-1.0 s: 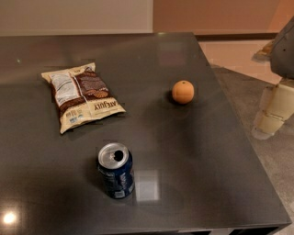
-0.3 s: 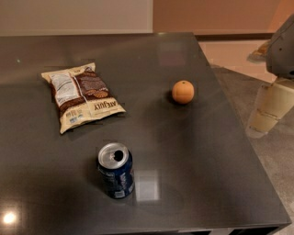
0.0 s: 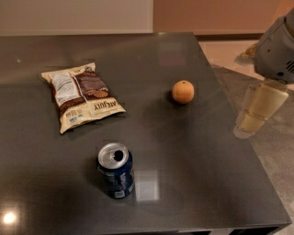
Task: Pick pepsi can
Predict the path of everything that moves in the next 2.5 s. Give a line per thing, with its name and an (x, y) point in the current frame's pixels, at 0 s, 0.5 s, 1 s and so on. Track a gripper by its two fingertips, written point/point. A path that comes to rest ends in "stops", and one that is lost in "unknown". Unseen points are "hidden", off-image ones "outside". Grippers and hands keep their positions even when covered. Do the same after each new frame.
robot gripper: (237, 60)/(239, 135) (211, 67)/(217, 141) (182, 75)/(190, 150) (159, 89)/(169, 163) (139, 103)/(153, 178) (148, 131)/(175, 218)

